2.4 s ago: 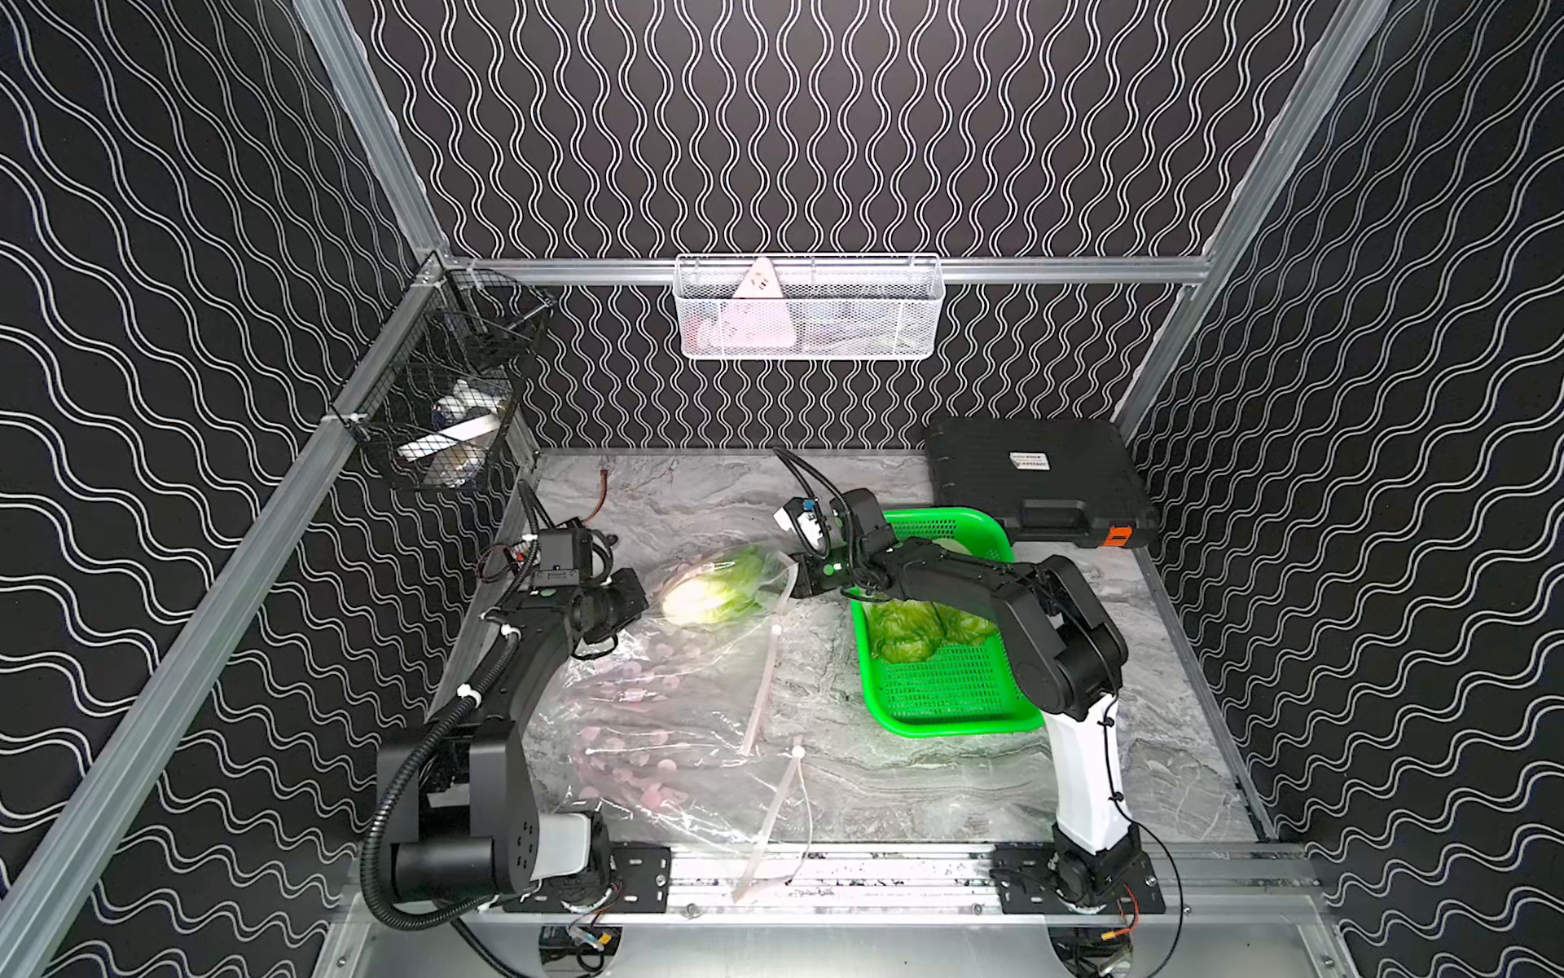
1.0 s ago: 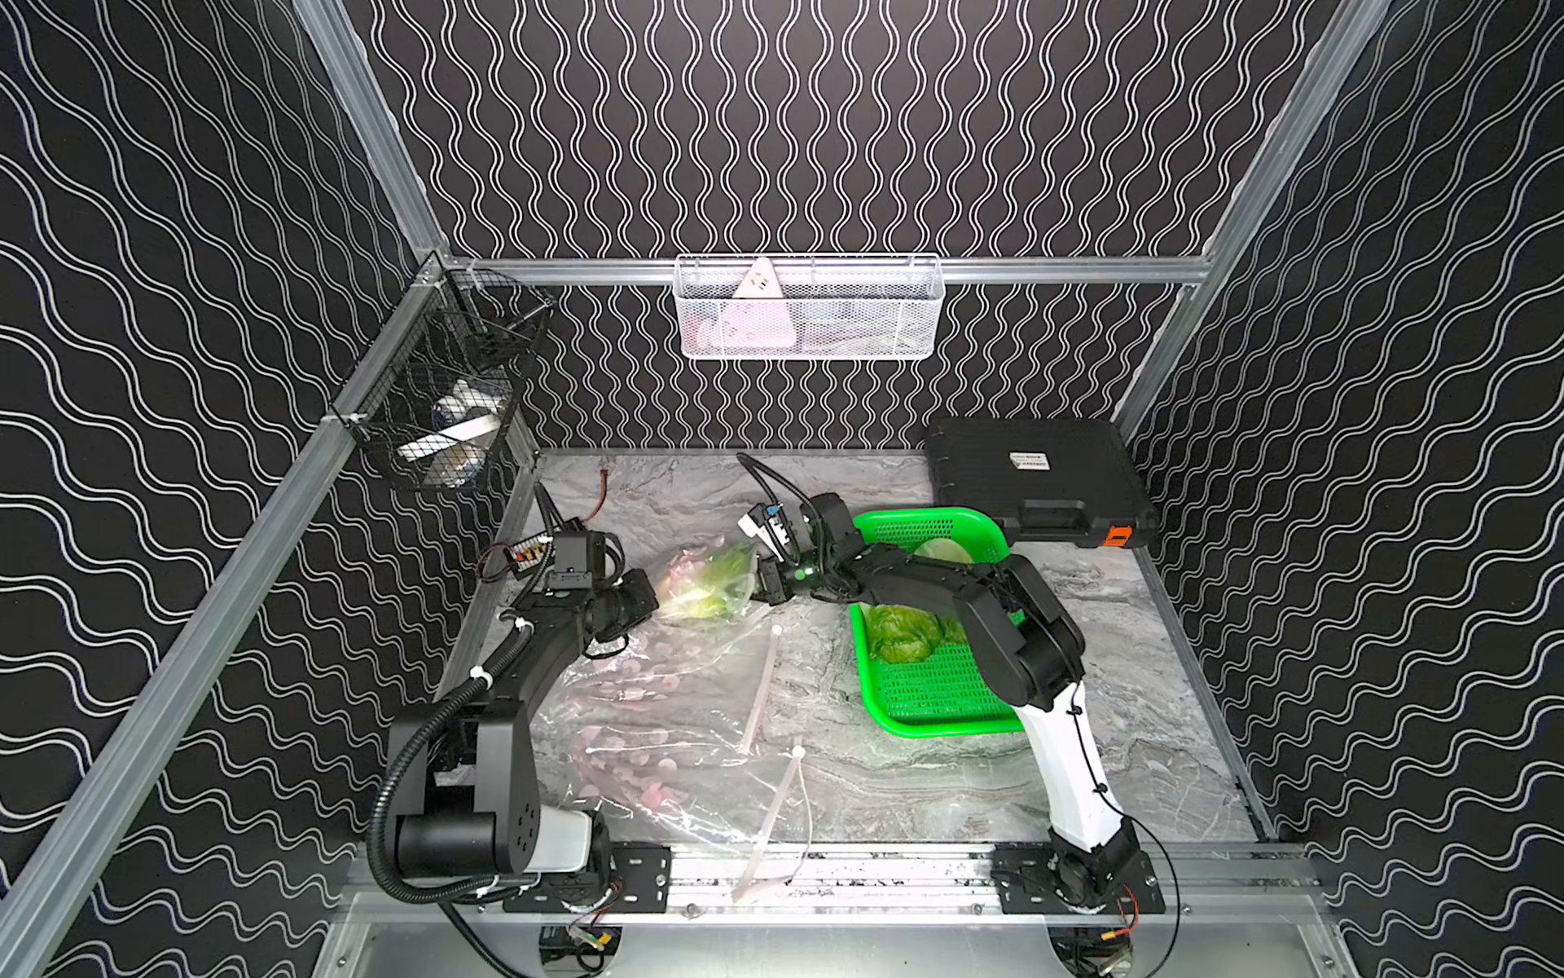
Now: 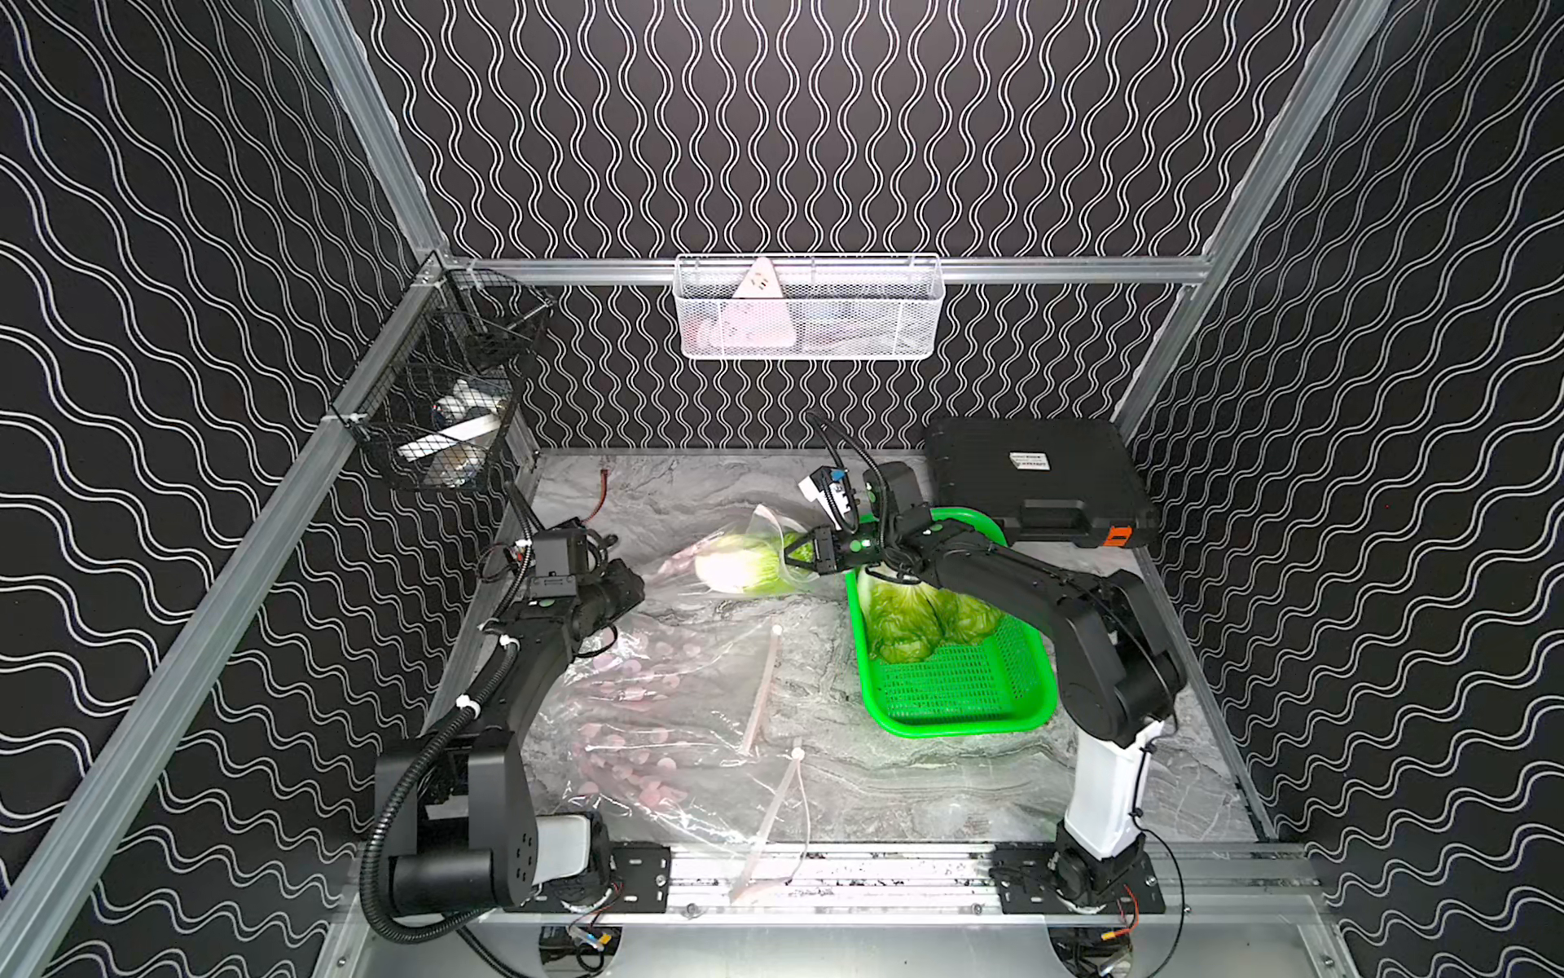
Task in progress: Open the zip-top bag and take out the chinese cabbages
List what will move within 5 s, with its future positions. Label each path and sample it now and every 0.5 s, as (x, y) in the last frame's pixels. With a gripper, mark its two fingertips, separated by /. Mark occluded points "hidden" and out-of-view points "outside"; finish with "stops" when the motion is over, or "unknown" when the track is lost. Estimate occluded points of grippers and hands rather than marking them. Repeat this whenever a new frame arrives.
chinese cabbage: (748, 567) (743, 574) (745, 575) (763, 566) (776, 558) (785, 555) (785, 557) (782, 560) (782, 557) (788, 553) (782, 544)
clear zip-top bag with pink dots: (726, 565) (726, 567) (732, 569) (748, 562) (761, 557) (767, 555) stops
robot's left gripper: (629, 590)/(642, 580) (650, 599)/(677, 558) (671, 570)/(697, 535) (677, 583)/(709, 561) (682, 569)/(721, 545) (720, 574)/(747, 537) (738, 547)/(739, 546) (732, 544)/(732, 544) (730, 547)/(730, 547) (720, 548)/(720, 548) (704, 558)/(704, 558)
robot's right gripper: (780, 557)/(781, 557) (763, 565)/(764, 565) (754, 576)/(770, 575) (782, 561)/(798, 565) (795, 553)/(809, 556) (790, 563)/(795, 564) (789, 568)/(794, 568) (799, 572)/(806, 572) (795, 570)/(797, 570) (817, 544)/(818, 545) (814, 534)/(814, 535)

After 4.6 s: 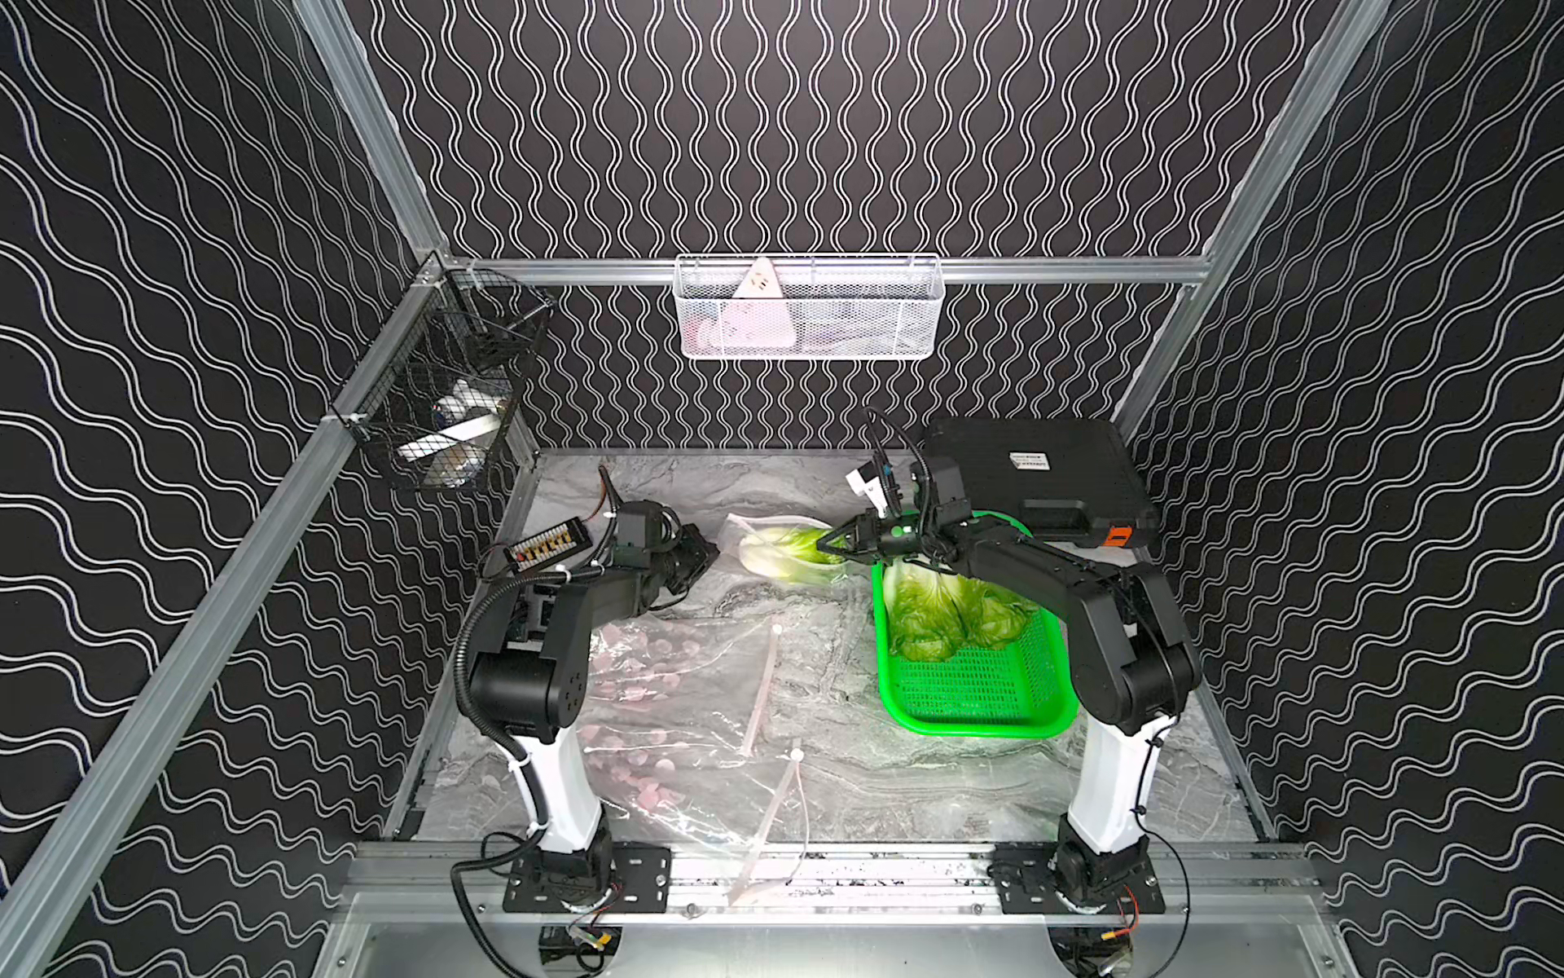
chinese cabbage: (789, 553) (780, 541) (770, 524) (764, 504) (743, 489) (715, 480) (710, 458) (706, 440) (696, 433) (708, 419) (717, 418)
clear zip-top bag with pink dots: (775, 550) (767, 541) (760, 531) (760, 521) (750, 515) (740, 508) (745, 495) (751, 485) (749, 487) (762, 488) (776, 492)
robot's left gripper: (716, 549)/(716, 548) (702, 559)/(702, 559) (703, 567)/(703, 567) (708, 563)/(708, 563) (710, 576)/(724, 563) (705, 552)/(739, 524) (708, 563)/(741, 535) (717, 550)/(743, 533) (728, 544)/(754, 539) (709, 523)/(744, 544) (719, 505)/(757, 535)
robot's right gripper: (819, 544)/(819, 544) (815, 533)/(815, 533) (804, 504)/(803, 504) (804, 482)/(804, 482) (778, 479)/(777, 479) (754, 478)/(754, 478) (732, 469)/(732, 468) (736, 437)/(736, 437) (733, 435)/(732, 435) (755, 410)/(754, 409) (765, 406)/(764, 406)

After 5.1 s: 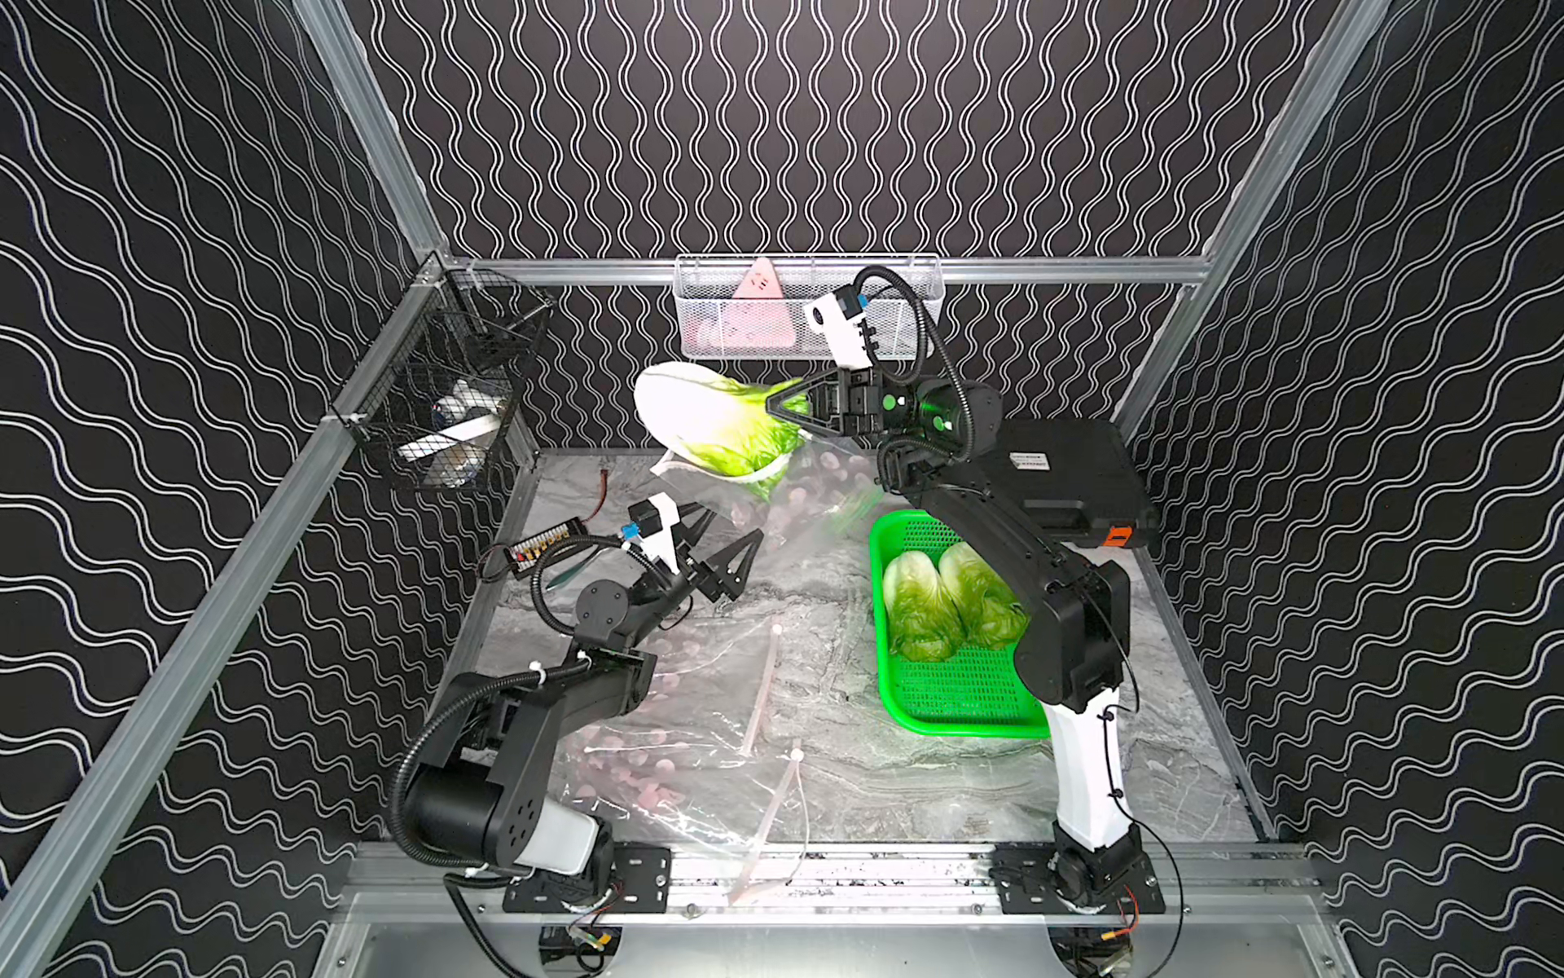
chinese cabbage: (719, 421) (696, 435) (714, 451) (790, 440) (908, 522) (953, 636) (929, 665) (931, 680) stops
clear zip-top bag with pink dots: (777, 494) (770, 499) (787, 520) (787, 522) (794, 533) (790, 577) (779, 597) stops
robot's left gripper: (721, 499)/(759, 532) (793, 514)/(793, 514) (785, 567)/(785, 567) (765, 565)/(768, 567) (700, 523)/(757, 533) (683, 503)/(744, 512) (664, 511)/(728, 515) (683, 512)/(744, 518) (687, 514)/(746, 520) (567, 500)/(637, 492) (562, 581)/(625, 567)
robot's right gripper: (767, 405)/(766, 405) (741, 417)/(740, 418) (713, 451)/(713, 452) (784, 417)/(783, 417) (912, 484)/(912, 484) (956, 615)/(957, 615) (935, 648)/(942, 651) (977, 598)/(999, 601) (939, 620)/(951, 625) (984, 532)/(1047, 533) (1019, 563)/(1077, 577)

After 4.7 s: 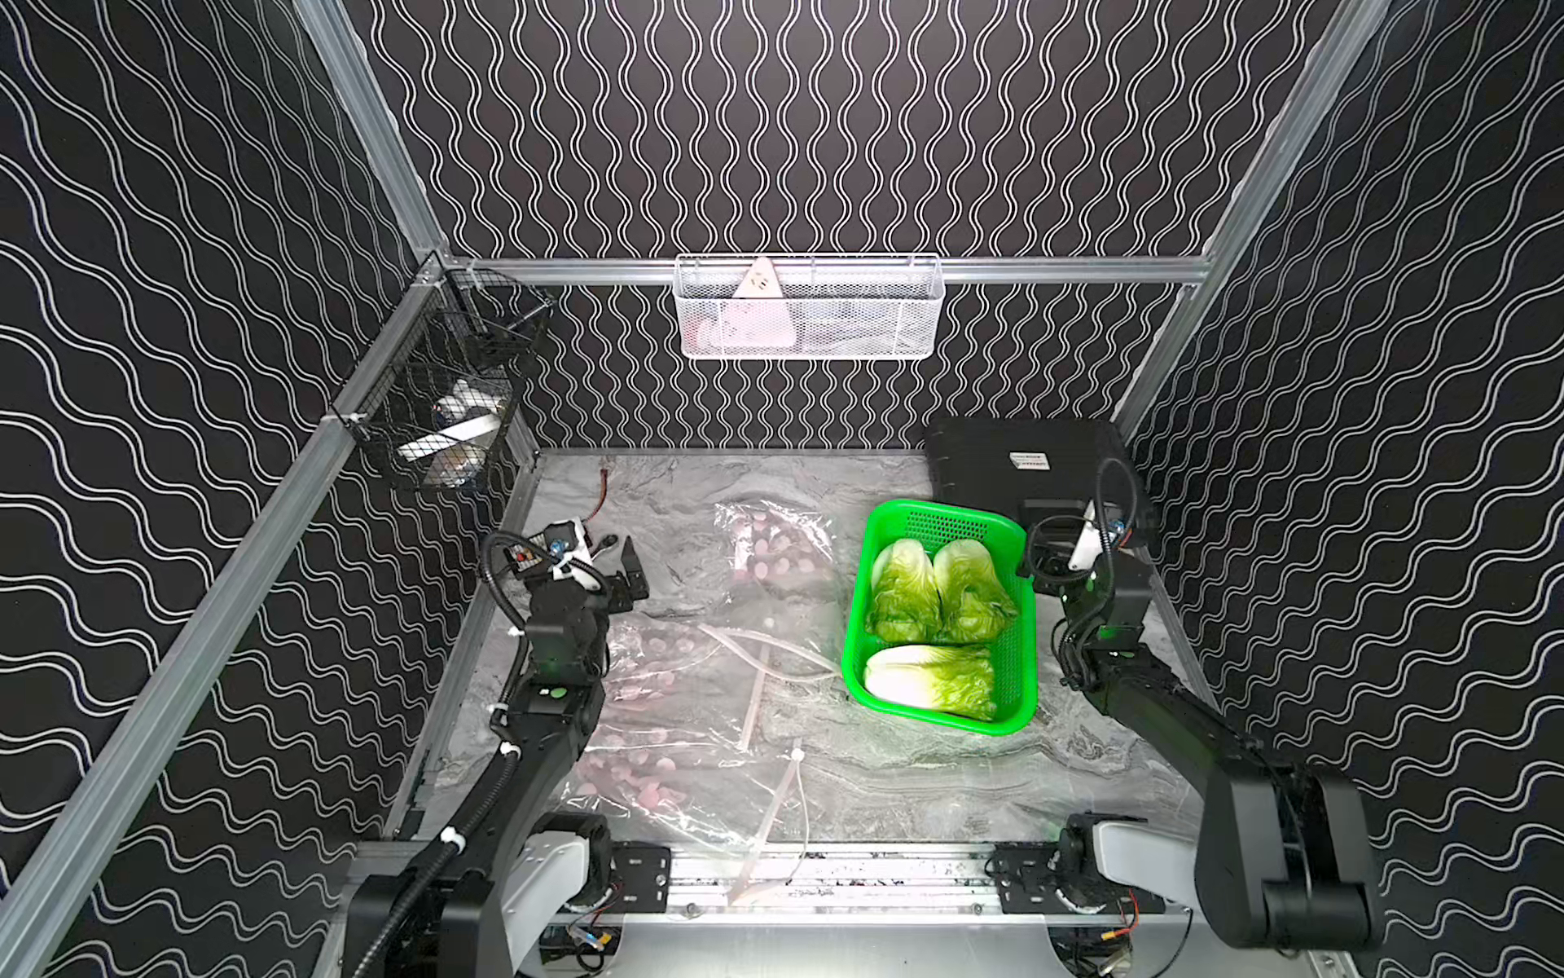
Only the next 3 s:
robot's left gripper: (562, 548)/(629, 538) (568, 596)/(629, 581) (576, 593)/(636, 582) (594, 598)/(652, 592) stops
robot's right gripper: (1031, 530)/(1095, 543) (1009, 572)/(1065, 585) (1000, 575)/(1056, 585) (993, 579)/(1050, 585) (1033, 568)/(1093, 587) (1065, 589)/(1124, 618) (1023, 593)/(1079, 610)

